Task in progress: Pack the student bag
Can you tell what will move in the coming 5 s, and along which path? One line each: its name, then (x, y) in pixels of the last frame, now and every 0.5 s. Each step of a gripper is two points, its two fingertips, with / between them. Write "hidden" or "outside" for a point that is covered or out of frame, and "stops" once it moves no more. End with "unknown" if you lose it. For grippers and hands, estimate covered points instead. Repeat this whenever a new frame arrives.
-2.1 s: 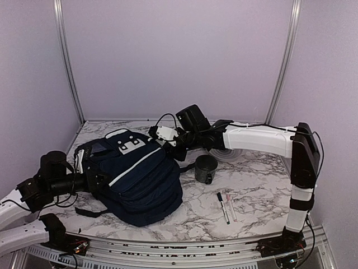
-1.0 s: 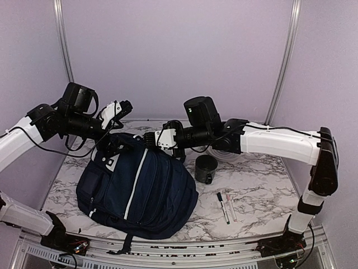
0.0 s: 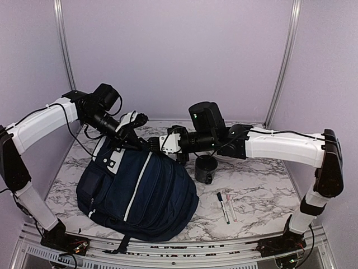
navy blue backpack: (136, 189) (136, 178) (123, 169) (116, 169) (113, 171) (115, 175) (117, 180) (114, 180) (112, 181) (111, 174) (118, 176)
robot's left gripper: (142, 149)/(142, 149) (134, 133)/(134, 134) (117, 121)/(118, 122) (111, 122)/(111, 122) (107, 126)/(107, 126) (107, 131)/(107, 131) (107, 134)/(107, 134) (107, 135)/(107, 135) (107, 136)/(107, 136) (108, 116)/(108, 117) (113, 135)/(110, 159)
robot's right gripper: (153, 149)/(153, 147) (169, 148)/(169, 147) (162, 172)/(162, 171) (145, 194)/(145, 193) (145, 193)/(149, 181) (157, 133)/(167, 127) (147, 146)/(157, 140) (142, 152)/(151, 143) (144, 150)/(144, 149) (144, 116)/(145, 115) (153, 147)/(154, 146)

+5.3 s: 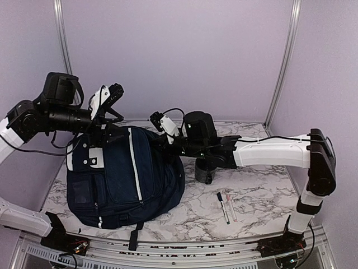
pink and white pen: (231, 207) (231, 207) (231, 207) (231, 207) (231, 207) (231, 207) (233, 207) (226, 187) (151, 142) hidden hidden
robot's left gripper: (122, 119)/(128, 134) (130, 133)/(153, 148) (133, 142)/(154, 156) (129, 149)/(130, 149) (116, 142)/(117, 143) (119, 143)/(120, 143) (119, 142)/(120, 143) (119, 142)/(120, 143) (121, 143)/(121, 143) (119, 142)/(119, 143) (118, 141)/(118, 141)
robot's right gripper: (150, 143)/(150, 142) (153, 145)/(154, 144) (153, 146)/(154, 146) (154, 145)/(155, 145) (201, 121)/(211, 121) (224, 195)/(236, 194) (231, 203)/(232, 203) (233, 175)/(235, 175) (145, 126)/(146, 126) (123, 143)/(125, 143) (129, 149)/(138, 146)

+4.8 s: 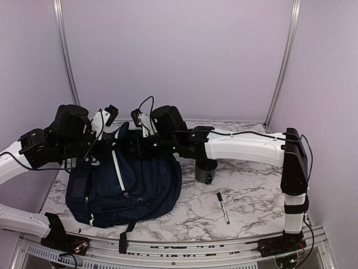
white marker with blue cap: (223, 208) (223, 208) (223, 208) (220, 210) (217, 210) (188, 193) (127, 134) (126, 155) hidden hidden hidden
robot's left gripper: (118, 141)/(118, 141) (119, 141)/(119, 141) (118, 142)/(118, 143) (115, 142)/(116, 143) (115, 142)/(116, 143) (116, 142)/(116, 143) (115, 143)/(116, 143) (115, 143)/(116, 143) (116, 142)/(116, 142) (118, 141)/(118, 142) (116, 138)/(127, 144)
robot's right gripper: (123, 148)/(129, 147) (150, 126)/(161, 123) (211, 194)/(227, 189) (210, 206)/(218, 204) (216, 207)/(218, 206) (180, 187)/(181, 187) (124, 126)/(125, 125) (123, 148)/(124, 148) (121, 159)/(128, 157) (144, 148)/(160, 143) (153, 163)/(154, 162)

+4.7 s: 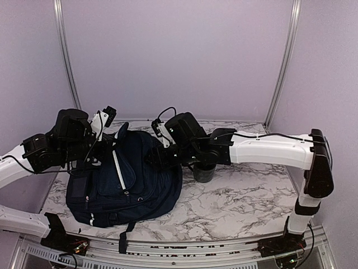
navy blue backpack: (123, 179) (123, 176) (129, 172) stops
robot's left gripper: (118, 141)/(118, 141) (120, 139)/(133, 149) (123, 165)/(133, 180) (132, 176)/(133, 185) (131, 171)/(131, 171) stops
robot's right gripper: (145, 160)/(160, 155) (159, 158)/(160, 158) (161, 141)/(166, 142) (162, 147)/(168, 146) (151, 183)/(156, 180) (146, 179)/(150, 177) (152, 174)/(157, 170) (152, 174)/(157, 170) (154, 182)/(160, 177) (148, 176)/(153, 174) (163, 169)/(163, 169)

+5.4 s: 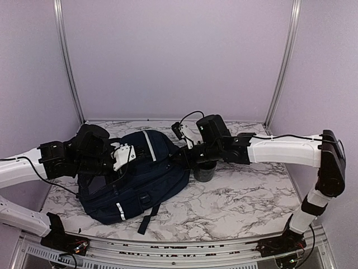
navy blue backpack: (130, 176) (126, 176) (125, 169) (134, 167) (136, 167) (136, 167) (136, 167) (136, 168) (136, 172) (130, 173) (118, 179)
robot's left gripper: (135, 170)/(135, 170) (132, 169)/(136, 172) (119, 192)/(125, 193) (99, 154)/(106, 153) (123, 167)/(131, 179) (124, 168)/(125, 185) (131, 172)/(130, 180) (125, 172)/(125, 173) (111, 171)/(112, 175) (94, 171)/(109, 173) (80, 161)/(92, 158)
robot's right gripper: (172, 158)/(173, 158) (170, 158)/(171, 157) (164, 164)/(164, 164) (130, 185)/(131, 184) (134, 181)/(135, 181) (136, 182)/(136, 182) (136, 183)/(137, 183) (152, 171)/(152, 171) (171, 156)/(172, 156) (165, 170)/(166, 170) (129, 202)/(130, 202)

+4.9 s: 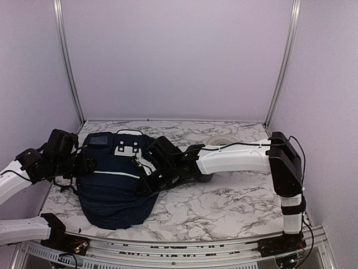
navy blue backpack: (119, 178) (118, 181) (118, 182) (119, 182) (120, 181) (120, 181) (118, 181) (118, 185) stops
robot's left gripper: (82, 169)/(97, 164) (92, 154)/(100, 159) (118, 161)/(122, 173) (128, 183)/(129, 193) (124, 183)/(124, 184) (121, 180)/(121, 181) (114, 181)/(114, 181) (119, 189)/(119, 189) (121, 189)/(121, 190) (120, 190)/(120, 190) (119, 199)/(119, 199)
robot's right gripper: (136, 195)/(136, 195) (136, 203)/(136, 203) (135, 192)/(135, 192) (136, 191)/(137, 191) (137, 188)/(137, 188) (148, 168)/(149, 168) (140, 163)/(141, 163) (149, 174)/(149, 174) (148, 172)/(148, 171) (147, 175)/(147, 175) (147, 188)/(148, 185)

